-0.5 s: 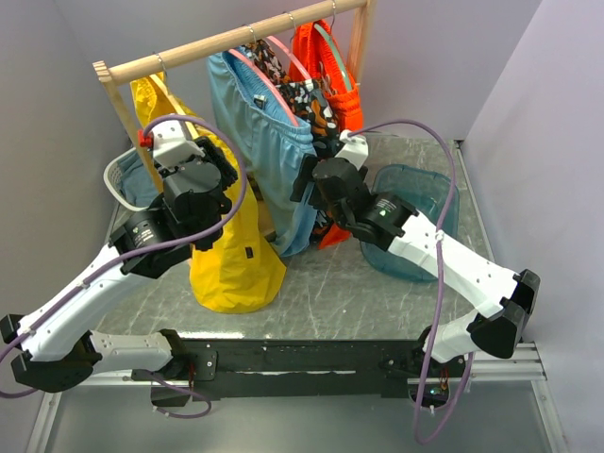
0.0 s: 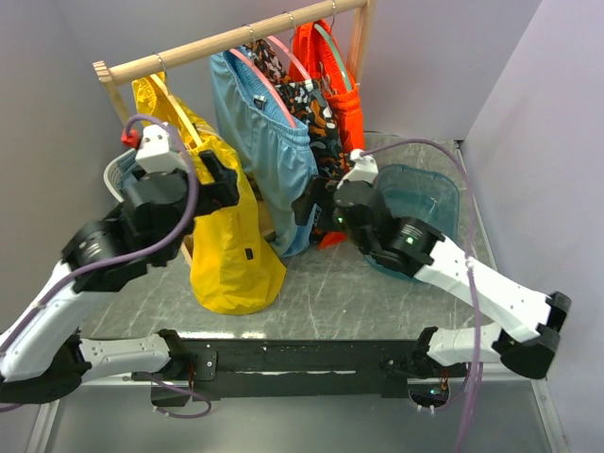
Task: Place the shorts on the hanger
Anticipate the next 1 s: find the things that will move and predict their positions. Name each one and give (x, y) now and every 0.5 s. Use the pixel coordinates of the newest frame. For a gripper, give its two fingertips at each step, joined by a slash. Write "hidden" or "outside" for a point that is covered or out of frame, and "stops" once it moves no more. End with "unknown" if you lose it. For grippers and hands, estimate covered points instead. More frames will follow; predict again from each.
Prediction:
robot's left gripper: (192, 180)/(234, 172) (230, 251)/(266, 259) (277, 299)/(308, 311)
robot's right gripper: (294, 203)/(328, 206) (325, 222)/(356, 227) (346, 249)/(375, 256)

